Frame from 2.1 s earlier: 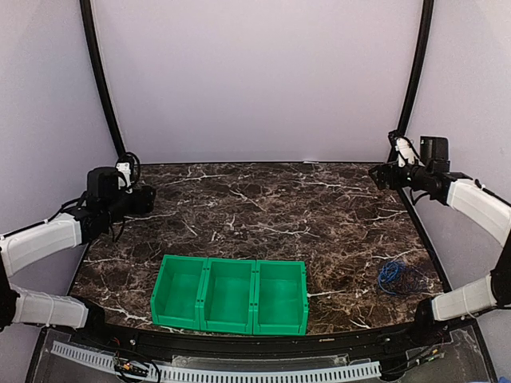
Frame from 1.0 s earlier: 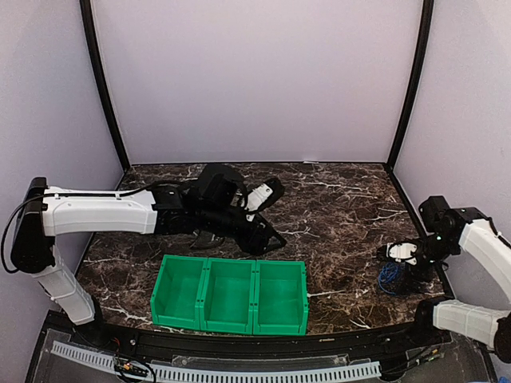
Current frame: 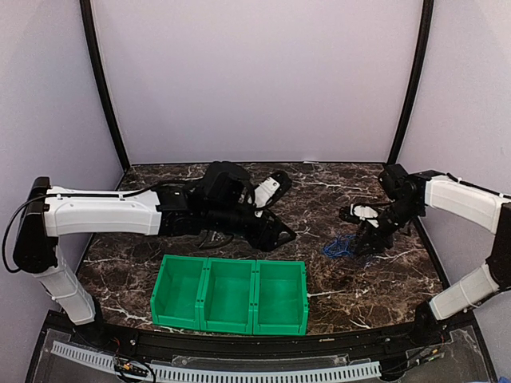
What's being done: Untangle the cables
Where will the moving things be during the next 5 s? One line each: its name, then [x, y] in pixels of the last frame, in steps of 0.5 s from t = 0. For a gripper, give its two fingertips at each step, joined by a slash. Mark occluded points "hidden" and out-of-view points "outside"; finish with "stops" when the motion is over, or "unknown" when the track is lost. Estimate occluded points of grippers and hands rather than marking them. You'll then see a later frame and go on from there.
light blue cable: [339, 247] [338, 259] [338, 259] [338, 259] [338, 259] [337, 259] [333, 260] [331, 253] [329, 248] [328, 247] [324, 246]
light blue cable: [341, 247] [339, 259] [339, 259] [339, 259] [339, 259] [339, 259] [335, 261] [334, 254] [332, 250] [331, 249] [326, 252]
dark blue cable: [357, 252] [354, 264] [354, 264] [354, 264] [354, 264] [354, 264] [352, 264] [350, 258] [347, 252] [347, 252] [343, 262]
dark blue and black cable bundle: [363, 254] [359, 265] [359, 265] [359, 265] [359, 265] [359, 265] [358, 264] [355, 259] [352, 253] [351, 253] [351, 266]
robot's left gripper: [280, 223]/[295, 237] [292, 230]/[306, 241] [303, 234]/[315, 242] [275, 242]/[290, 251] [259, 222]/[275, 228] [254, 219]/[271, 225] [257, 219]/[274, 226] [287, 219]/[299, 227] [318, 227]/[326, 234] [322, 225]/[329, 230] [327, 224]/[328, 225]
robot's right gripper: [356, 253]/[357, 241] [351, 237]/[354, 217] [343, 244]/[344, 237] [343, 261]/[342, 249] [340, 263]/[338, 250] [333, 267]/[331, 256] [336, 258]/[336, 257] [330, 233]/[330, 232] [338, 223]/[338, 222] [337, 222]/[337, 221] [336, 232]/[340, 216]

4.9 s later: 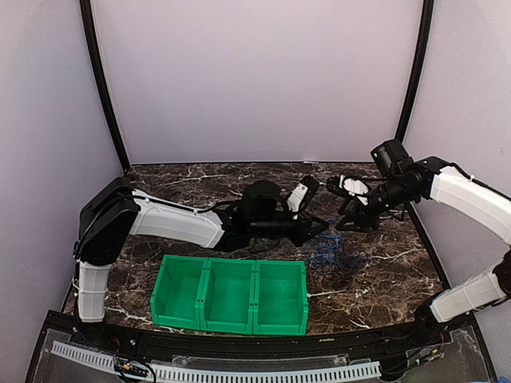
light blue cable: [325, 246] [325, 234] [333, 197] [340, 158] [305, 126] [238, 131] [210, 188] [181, 207] [174, 217] [177, 249] [180, 281]
light blue cable: [327, 251] [327, 245] [336, 225] [350, 226] [354, 232] stops
dark blue and black cable bundle: [349, 263] [355, 271] stops
robot's left gripper: [327, 226]/[327, 226] [329, 218]/[329, 218] [325, 163]/[325, 164] [323, 112]/[324, 113] [288, 52]/[289, 53] [225, 58]/[227, 58] [201, 134]/[202, 134] [166, 190]/[167, 190] [151, 160]/[152, 159] [167, 224]/[168, 224] [179, 253]/[180, 253]
robot's right gripper: [338, 228]/[340, 213] [333, 225]/[335, 221] [355, 209]/[356, 208] [372, 212]/[373, 212] [379, 227]/[380, 226] [373, 226]/[384, 218] [368, 201]/[379, 192] [357, 204]/[368, 194] [355, 204]/[365, 193] [349, 207]/[359, 198] [347, 210]/[357, 200]

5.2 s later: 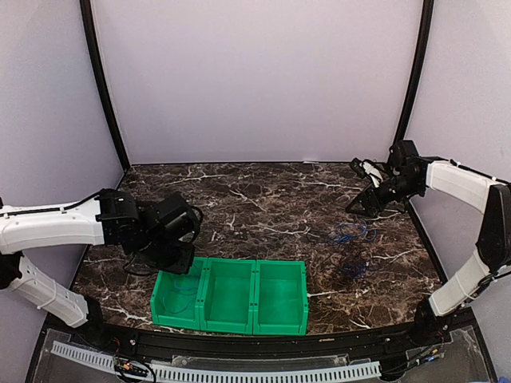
light blue cable: [352, 233] [352, 233] [352, 233] [352, 233] [352, 233] [354, 229] [356, 211] [358, 201] [356, 206] [353, 211] [351, 214]
robot's left gripper: [187, 266]/[187, 266] [182, 274]/[194, 277] [173, 238]/[198, 244] [233, 207]/[254, 214] [285, 205]/[302, 207] [292, 205]/[308, 206] [321, 200]/[337, 205] [342, 184]/[359, 191] [344, 168]/[352, 155] [348, 182]/[355, 176] [337, 179]/[348, 189]
robot's right gripper: [347, 210]/[356, 200] [346, 210]/[356, 201] [347, 205]/[356, 196] [351, 214]/[360, 209] [364, 219]/[373, 217] [363, 223]/[363, 223] [367, 171]/[368, 171] [364, 172]/[365, 171] [365, 179]/[365, 179] [360, 184]/[360, 183] [359, 186]/[359, 185]

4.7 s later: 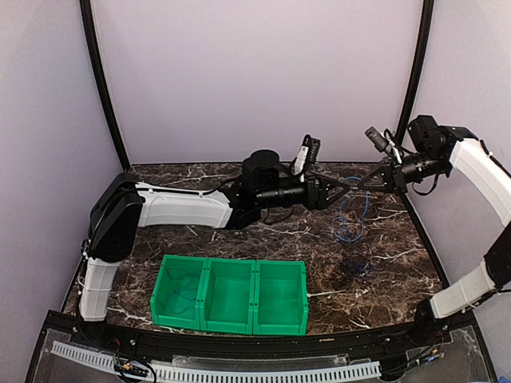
light blue cable: [351, 214] [350, 215] [340, 202] [344, 177] [311, 101] [259, 178] [204, 229] [184, 261] [182, 280] [184, 288] [184, 292]
robot's left gripper: [338, 185]/[349, 190] [343, 176]/[351, 185] [343, 160]/[344, 161] [341, 137]/[342, 137] [291, 45]/[292, 45] [248, 138]/[249, 138] [180, 188]/[181, 188] [162, 232]/[163, 232] [145, 245]/[146, 245] [177, 261]/[178, 261] [179, 281]/[179, 281]
robot's right gripper: [359, 186]/[359, 186] [359, 186]/[359, 185] [351, 215]/[354, 205] [341, 220]/[342, 218] [341, 231]/[343, 229] [342, 226]/[347, 221] stops

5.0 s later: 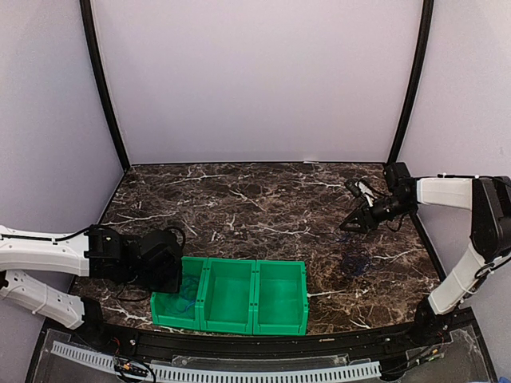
dark blue cable: [350, 253] [350, 253] [350, 253] [350, 253] [350, 253] [350, 253] [350, 252] [348, 246] [341, 229] [341, 226] [337, 221]
robot's left gripper: [179, 282]/[180, 282] [186, 288]/[187, 288] [176, 266]/[196, 268] [195, 226]/[217, 231] [260, 213]/[278, 217] [275, 215]/[291, 216] [276, 215]/[292, 216] [277, 216]/[293, 216] [284, 211]/[300, 213] [322, 205]/[338, 213] [334, 192]/[337, 194]
robot's right gripper: [341, 228]/[346, 221] [338, 229]/[344, 222] [337, 230]/[342, 223] [349, 206]/[354, 201] [347, 221]/[353, 217] [342, 229]/[346, 227] [339, 229]/[345, 227] [340, 230]/[343, 228] [340, 202]/[341, 201] [345, 191]/[345, 191] [344, 197]/[344, 197]

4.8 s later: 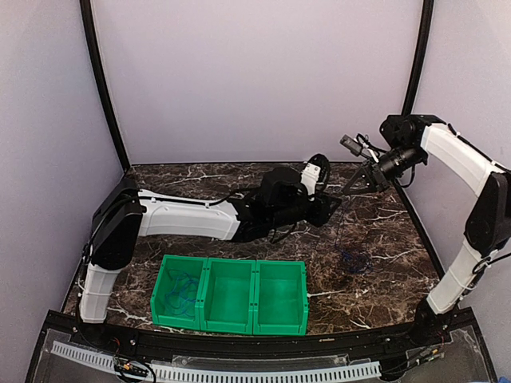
dark blue cable: [341, 227] [328, 208] [315, 189] [310, 168] [313, 140] [333, 129] [325, 127] [237, 113] [228, 130] [247, 150] [252, 158]
dark blue and black cable bundle: [355, 261] [334, 254] [312, 246] [301, 238] [297, 225] [325, 203] [357, 216] [363, 228] [362, 232] stops
robot's left gripper: [328, 196]/[340, 202] [334, 176]/[335, 176] [318, 120]/[319, 120] [319, 105]/[320, 105] [322, 67]/[322, 67] [334, 63]/[335, 63] [301, 39]/[302, 39] outside [222, 23]/[223, 23] [238, 54]/[238, 54] [261, 82]/[262, 82]
robot's right gripper: [344, 193]/[344, 193] [341, 208]/[341, 203] [330, 234]/[332, 227] [316, 236]/[321, 223] [304, 238]/[302, 220] [328, 207]/[328, 207] [373, 233]/[374, 232] [377, 241]/[378, 240] [376, 230]/[386, 224] [375, 205]/[389, 197] [368, 218]/[383, 211]

